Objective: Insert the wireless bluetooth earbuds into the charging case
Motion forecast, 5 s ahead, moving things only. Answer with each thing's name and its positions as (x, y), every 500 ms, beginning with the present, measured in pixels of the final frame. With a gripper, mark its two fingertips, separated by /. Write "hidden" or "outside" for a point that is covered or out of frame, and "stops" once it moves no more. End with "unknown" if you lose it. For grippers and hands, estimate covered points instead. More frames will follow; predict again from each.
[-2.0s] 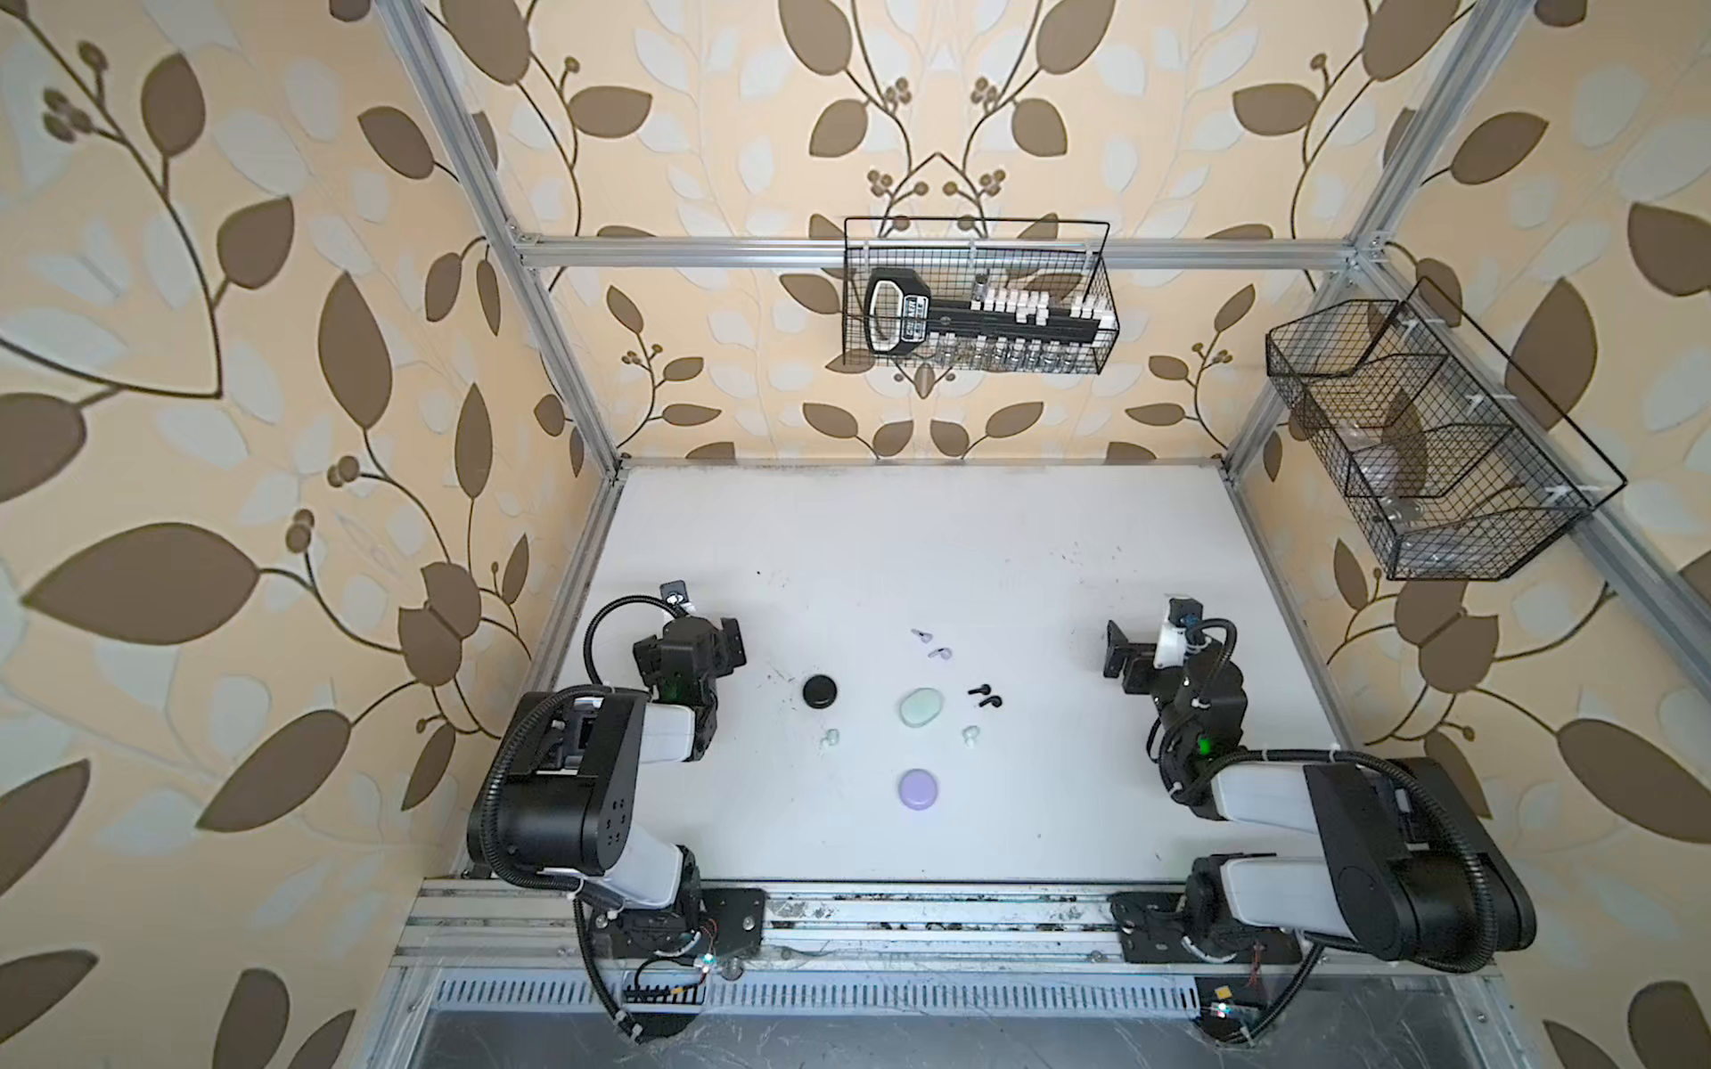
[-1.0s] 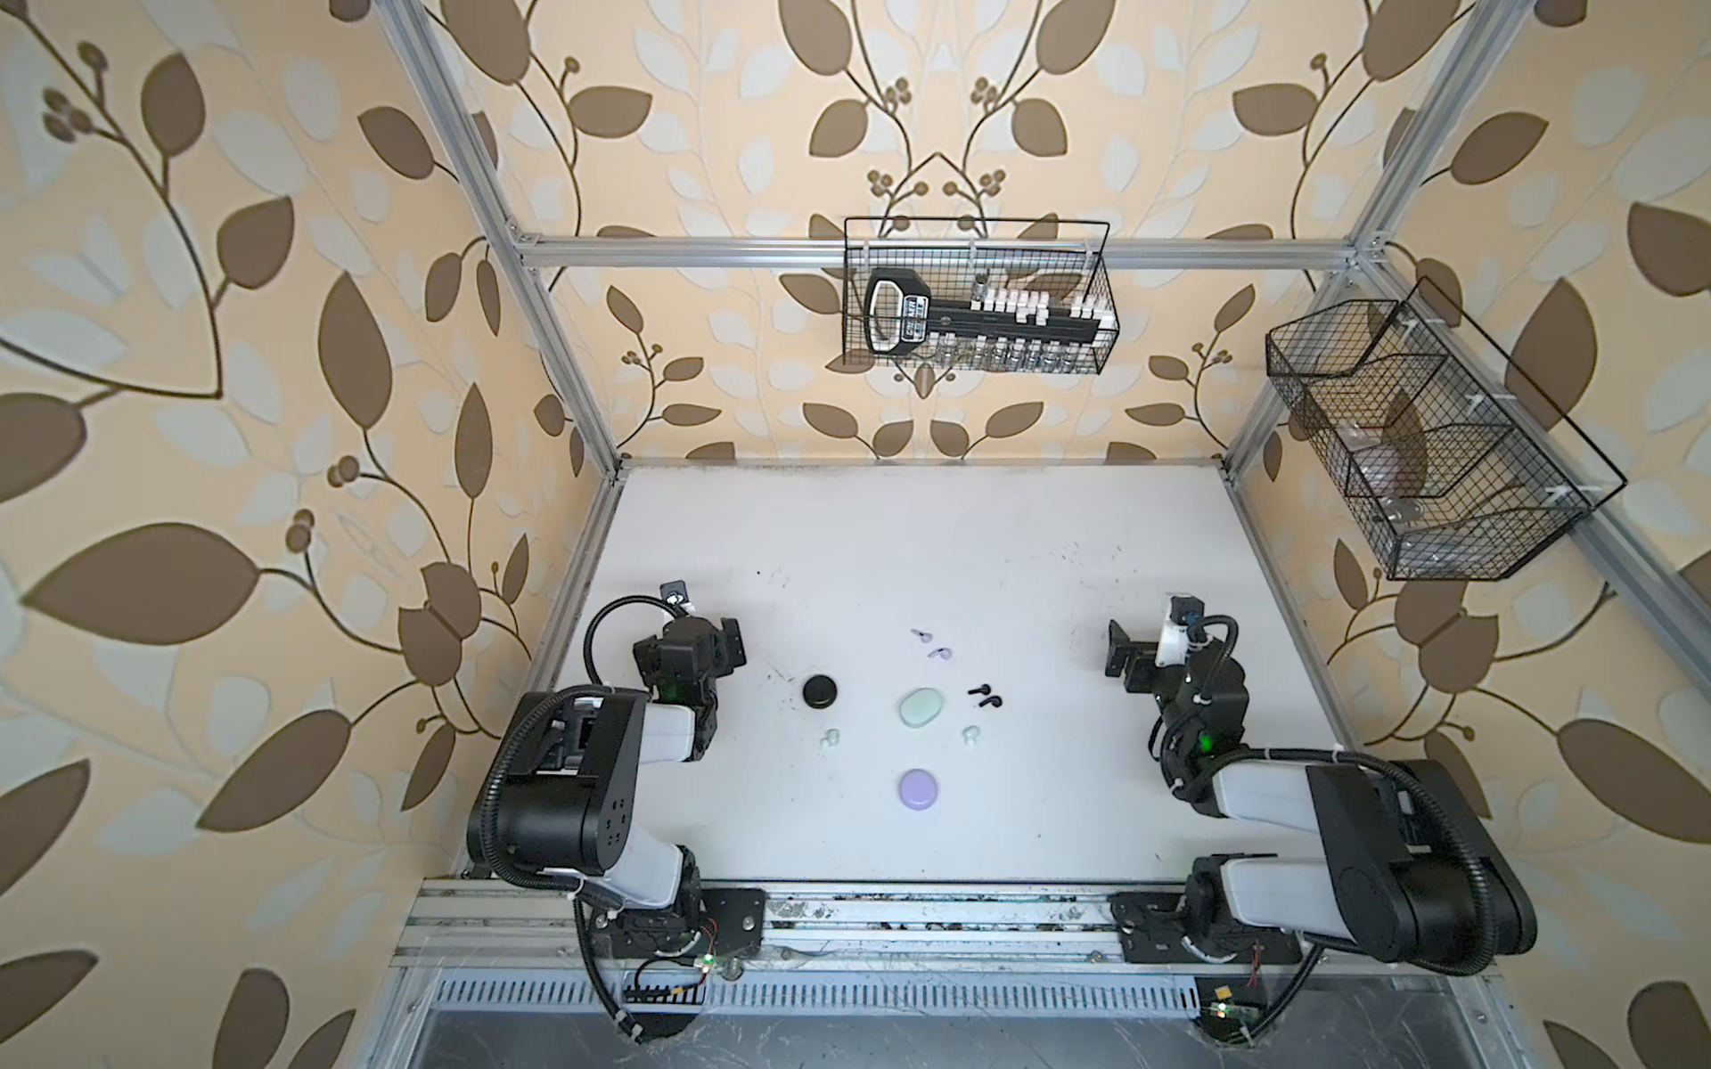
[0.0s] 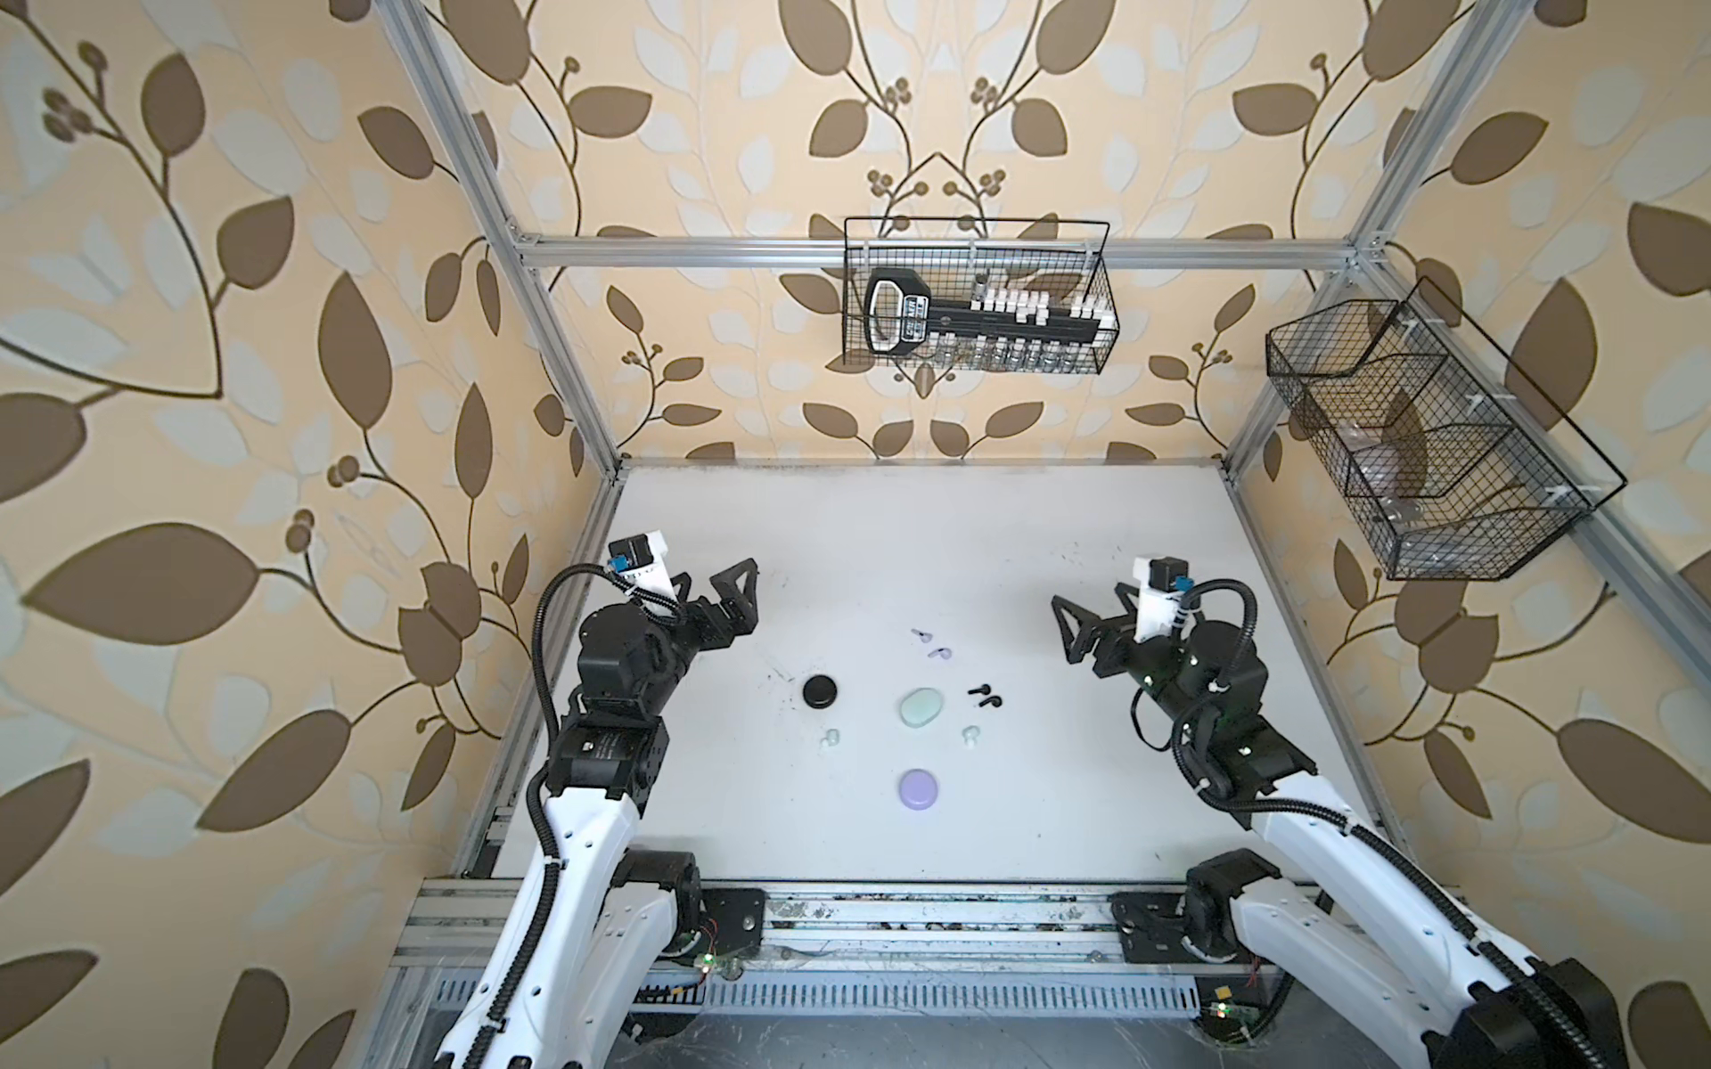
robot's left gripper: (690, 576)/(751, 564) (722, 599)/(775, 587) (734, 599)/(783, 594) (737, 596)/(785, 594) (737, 602)/(786, 598) stops
robot's right gripper: (1055, 600)/(1114, 588) (928, 692)/(966, 627) (918, 699)/(953, 646) (879, 697)/(913, 652) (888, 723)/(922, 683) (891, 743)/(920, 707) (894, 761)/(919, 724) (900, 737)/(932, 701) (911, 704)/(962, 659) (989, 656)/(1034, 641) (949, 698)/(987, 667)

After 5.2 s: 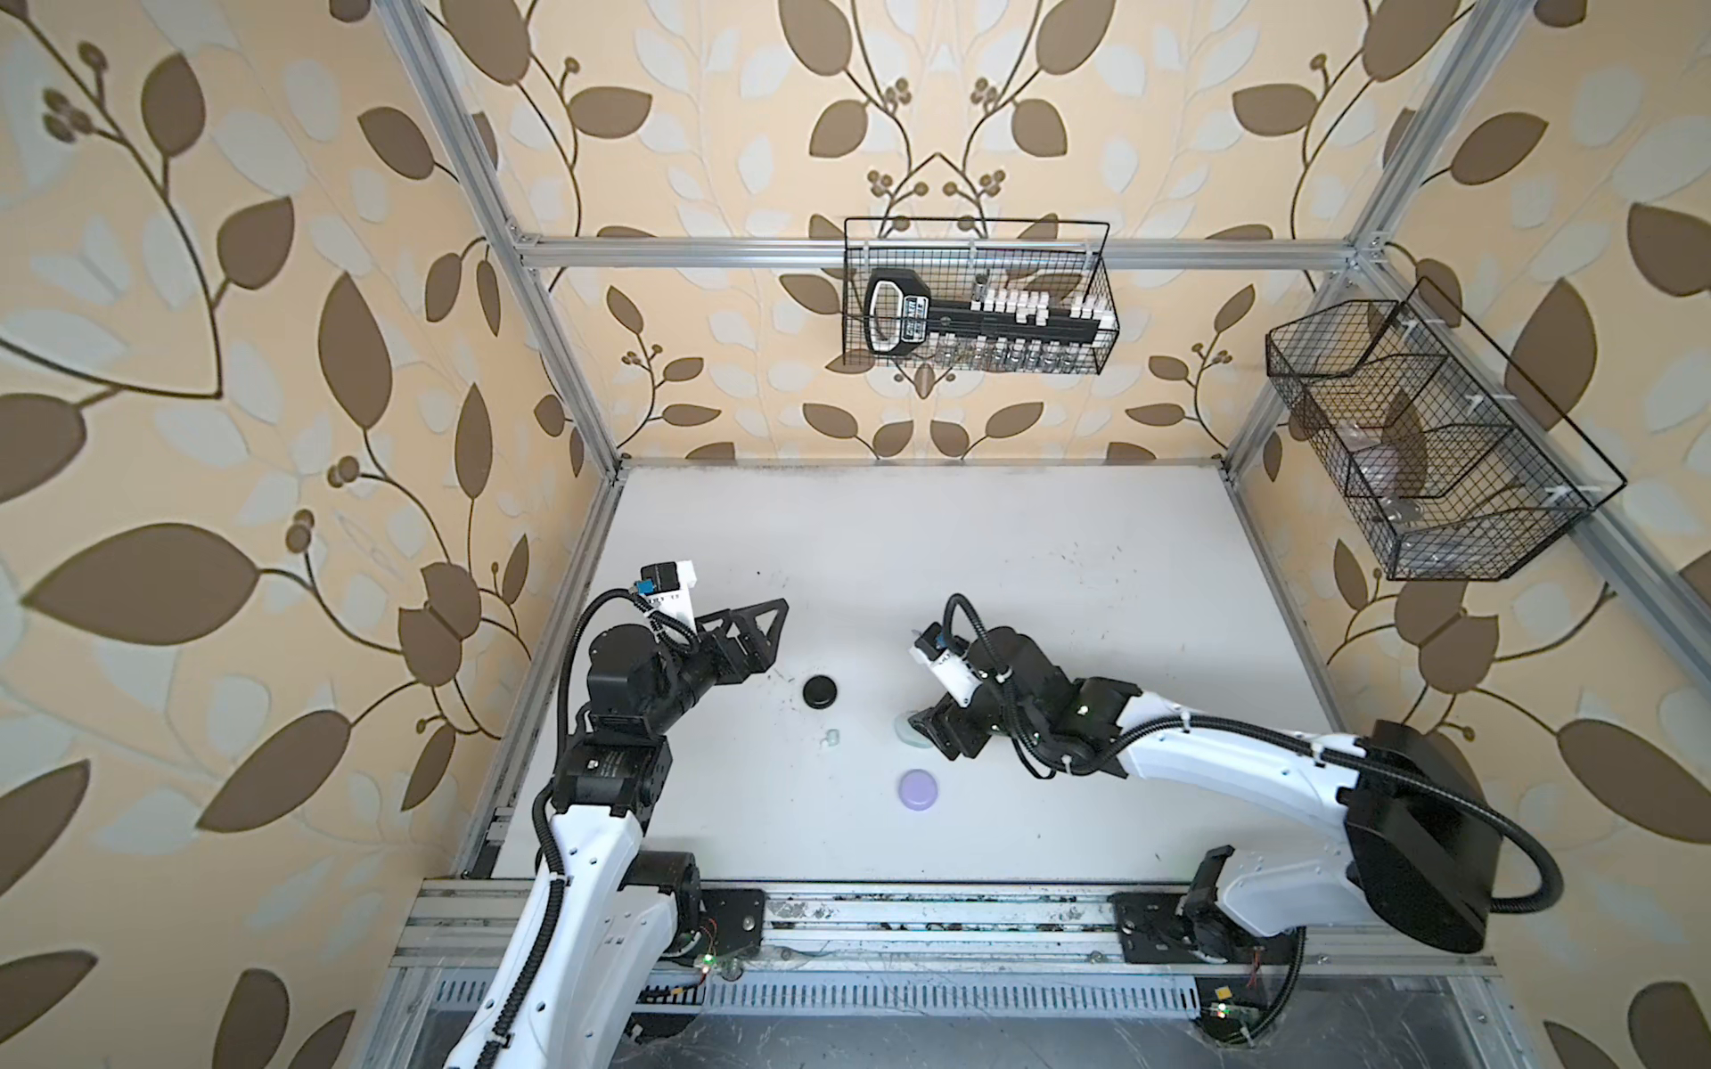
mint green charging case: (917, 727) (917, 727) (917, 727) (917, 727) (917, 727) (917, 727) (917, 727) (923, 717) (934, 701) (938, 691) (930, 704)
robot's left gripper: (732, 612)/(782, 603) (727, 614)/(779, 606) (723, 615)/(777, 605) (725, 617)/(779, 607) (725, 618)/(779, 607) (725, 618)/(779, 607) (725, 617)/(779, 607) (731, 607)/(778, 591) (802, 614)/(840, 624) (871, 653)/(893, 688) (904, 691)/(911, 741)
robot's right gripper: (913, 720)/(945, 682) (900, 714)/(924, 674) (917, 739)/(935, 702) (912, 735)/(929, 701) (908, 740)/(925, 706) (909, 739)/(924, 709) (909, 739)/(921, 714) (911, 735)/(921, 714) (923, 716)/(934, 693) (929, 702)/(940, 679) (918, 724)/(927, 699)

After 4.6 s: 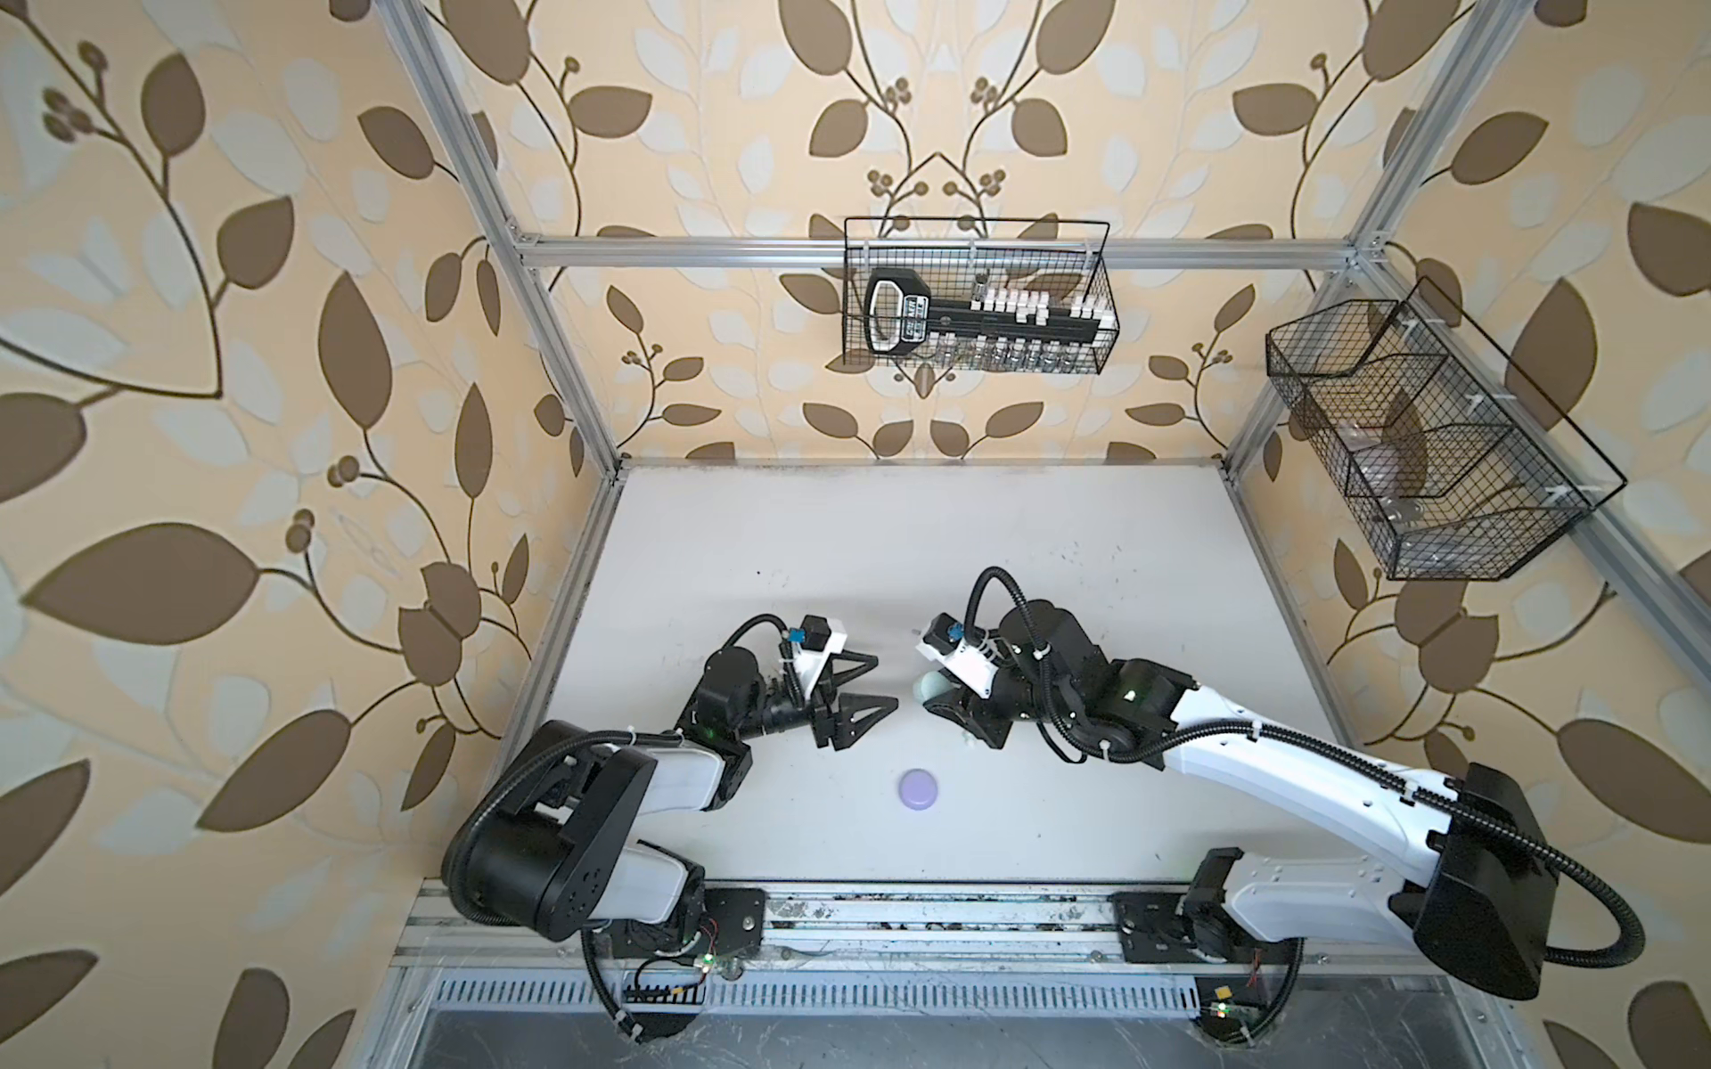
mint green charging case: (938, 690) (928, 708) (919, 723) (914, 734) stops
robot's left gripper: (878, 664)/(897, 704) (907, 696)/(912, 743) (917, 710)/(918, 758) (918, 722)/(916, 767) (920, 732)/(916, 769) stops
robot's right gripper: (928, 704)/(939, 681) (917, 726)/(926, 702) (906, 745)/(913, 718) (909, 756)/(915, 730) (911, 759)/(917, 733) (906, 765)/(912, 738) (903, 765)/(908, 738) (902, 767)/(908, 741) (902, 762)/(913, 721) (907, 747)/(921, 708) (917, 718)/(935, 682)

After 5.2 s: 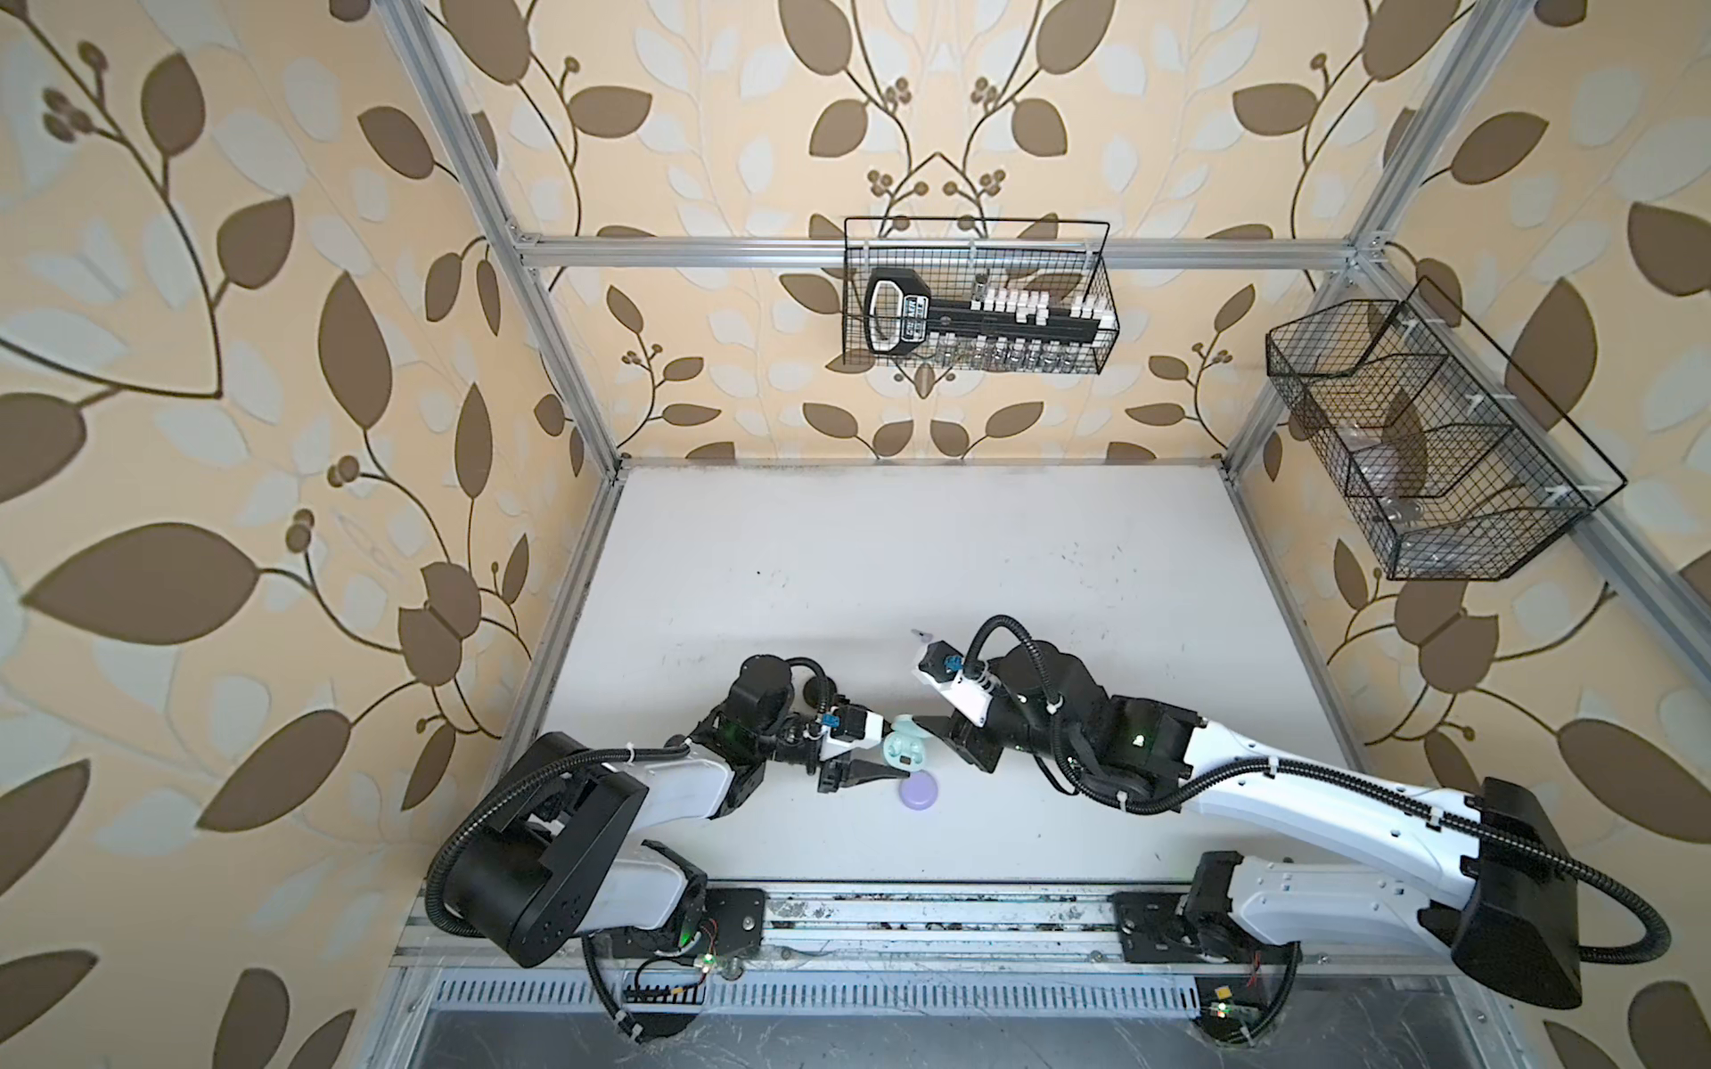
mint green charging case: (906, 743) (912, 738) (901, 655) (903, 661) (899, 676) (898, 679) (900, 687) (904, 700) (900, 712) stops
robot's left gripper: (912, 741)/(909, 775) (915, 728)/(915, 760) (903, 659)/(915, 682) (907, 660)/(917, 684) (908, 680)/(914, 708) (902, 685)/(909, 714) (906, 690)/(915, 714) (906, 706)/(914, 733) (901, 721)/(909, 747) stops
robot's right gripper: (916, 718)/(934, 682) (935, 684)/(967, 648) (937, 702)/(971, 663) (911, 682)/(942, 647) (920, 656)/(954, 628) (910, 661)/(951, 637) (967, 655)/(1016, 633) (976, 677)/(1017, 657) (982, 678)/(1026, 659) (1001, 688)/(1063, 683) (1013, 672)/(1082, 674)

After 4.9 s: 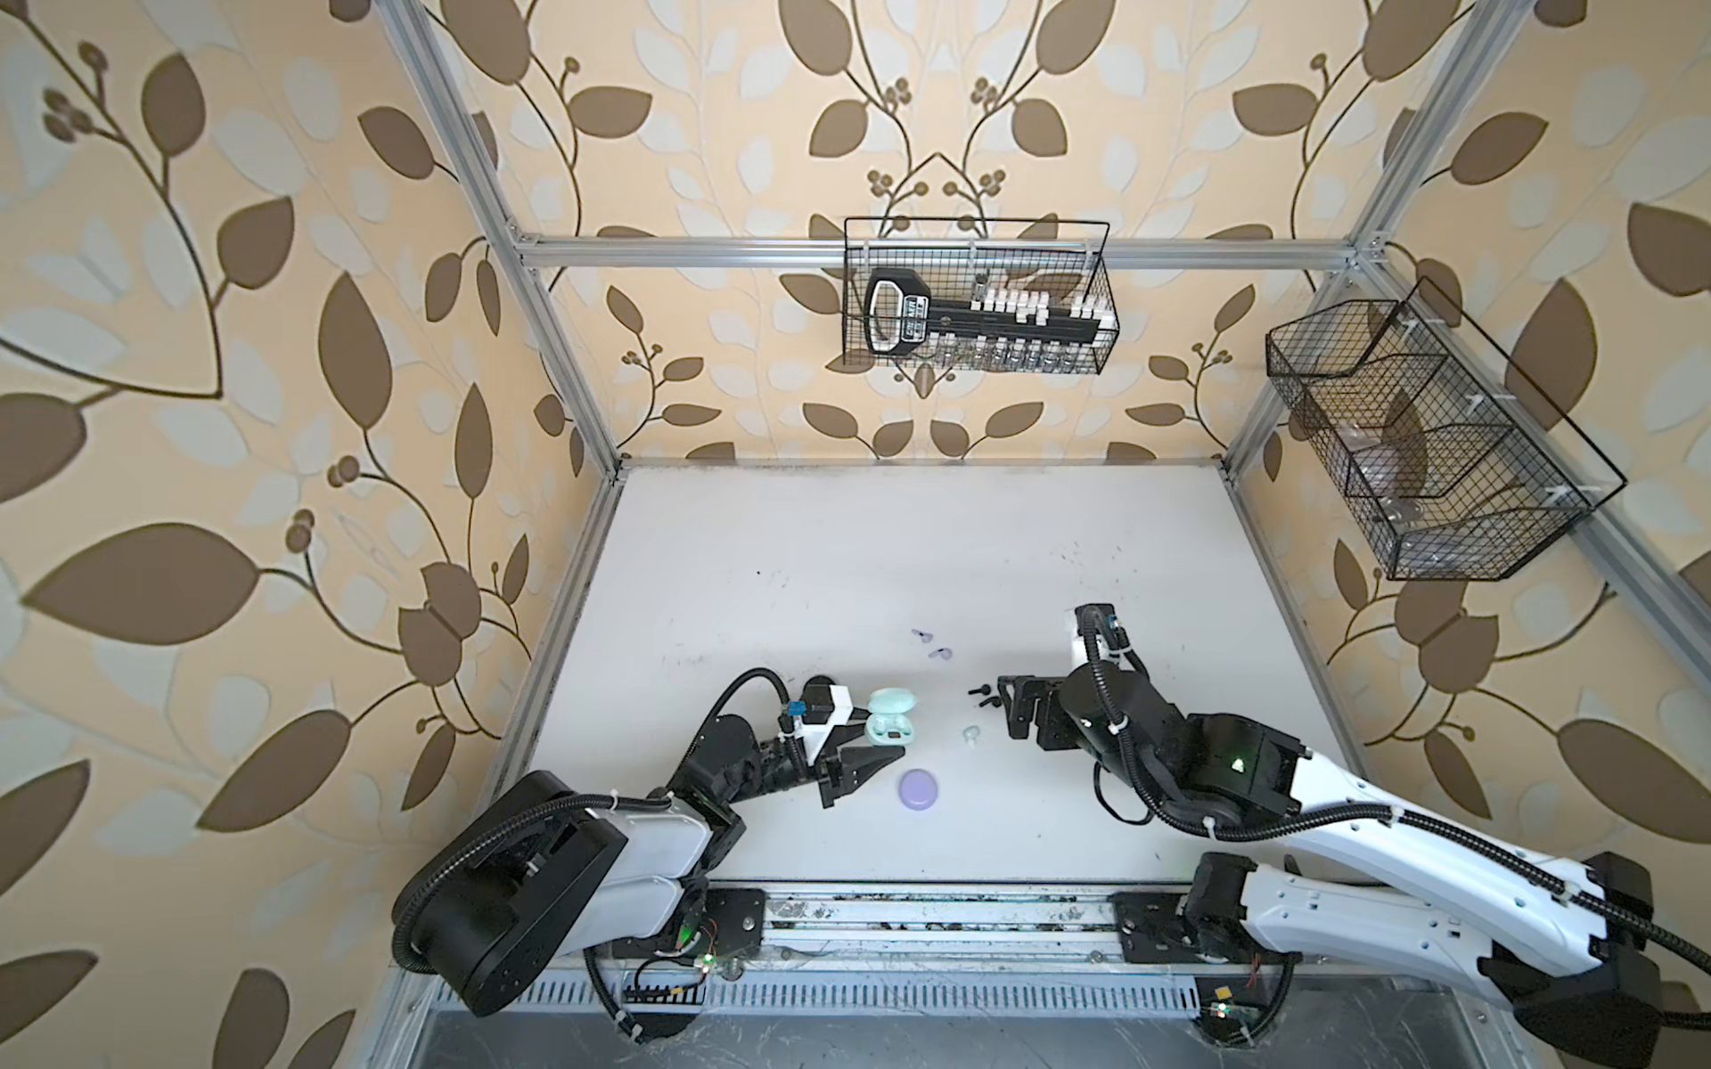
robot's right gripper: (1002, 682)/(1073, 681) (994, 716)/(1051, 719) (957, 739)/(1002, 740) (949, 746)/(987, 746) (946, 735)/(976, 733) (955, 732)/(979, 728) (954, 731)/(971, 729) (957, 736)/(971, 735) (947, 729)/(963, 729) stops

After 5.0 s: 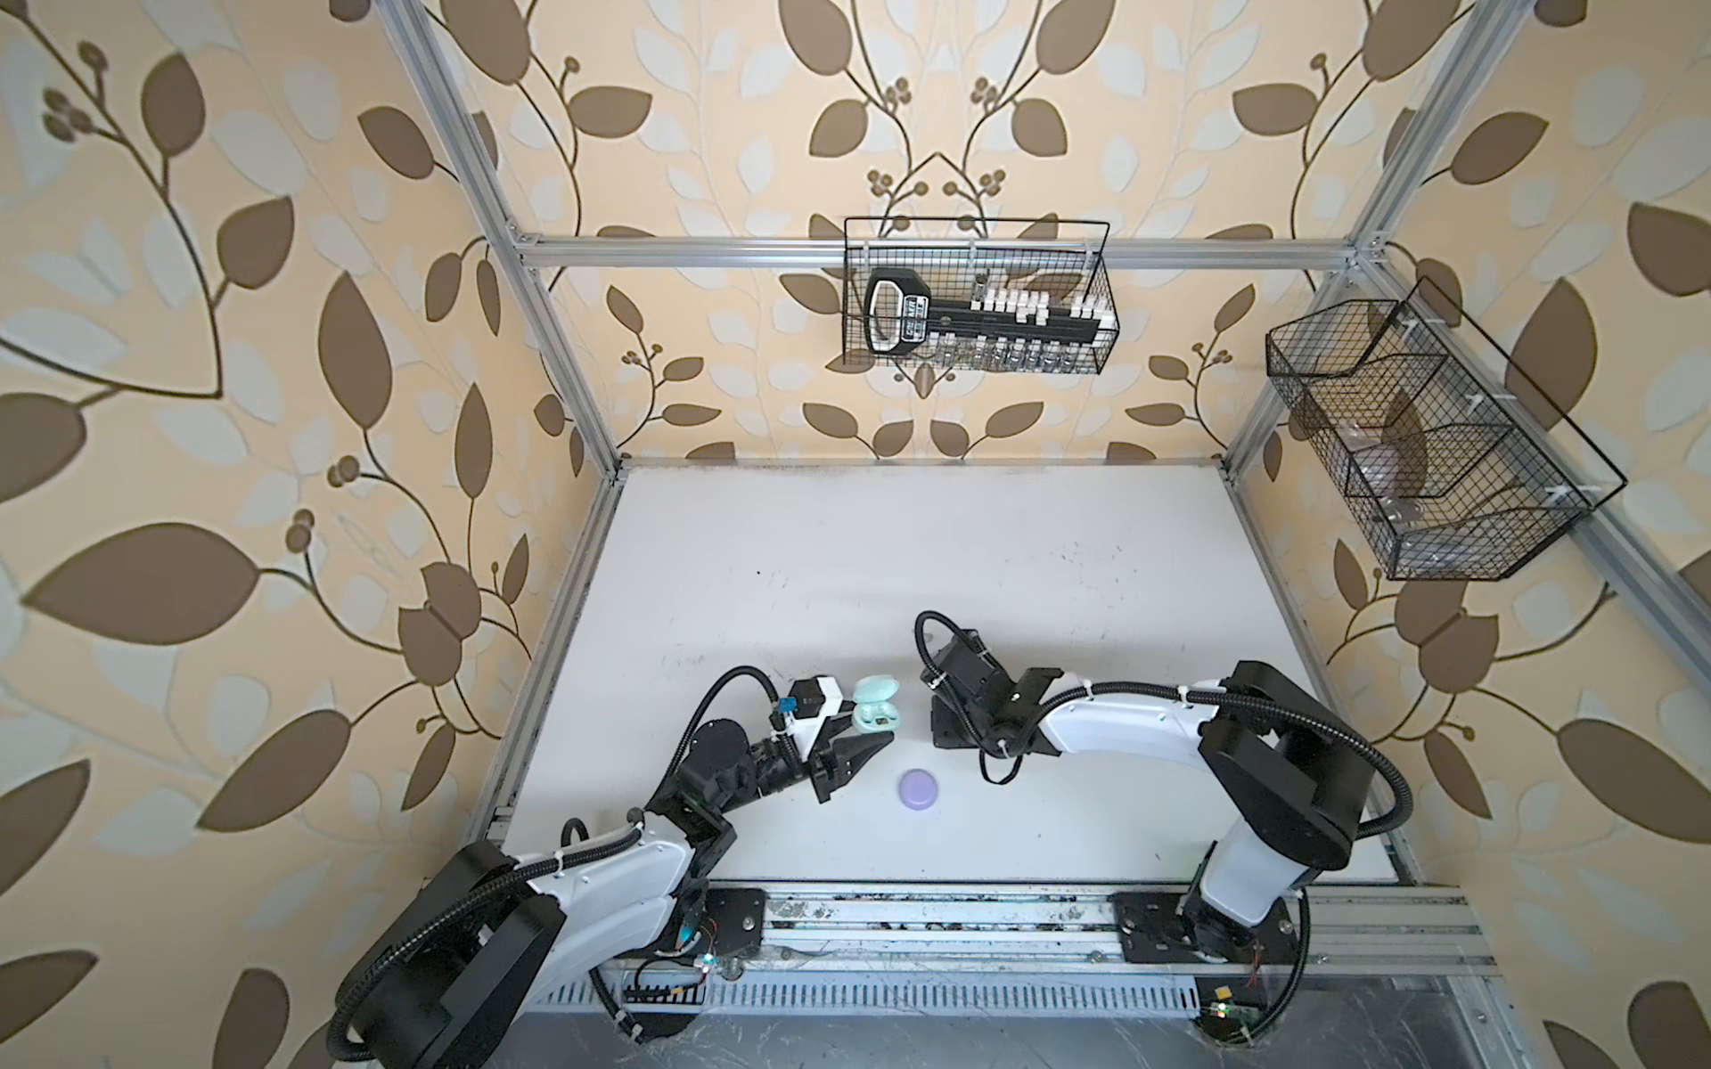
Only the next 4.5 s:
mint green charging case: (874, 703) (874, 703) (874, 698) (870, 682) (863, 660) (857, 638) (840, 630) (821, 625) (815, 627) (833, 640)
robot's left gripper: (878, 708)/(891, 734) (878, 708)/(891, 734) (876, 706)/(889, 732) (882, 688)/(896, 714) (877, 674)/(893, 698) (859, 635)/(880, 656) (807, 617)/(829, 630) (806, 616)/(829, 631) (813, 621)/(834, 636) (824, 627)/(844, 645)
robot's right gripper: (943, 725)/(956, 724) (947, 726)/(954, 726) (952, 717)/(958, 717) (959, 666)/(968, 668) (958, 713)/(964, 714) (973, 698)/(998, 698) (947, 703)/(983, 687) (941, 725)/(960, 710) (960, 711)/(971, 704) (968, 708)/(982, 700)

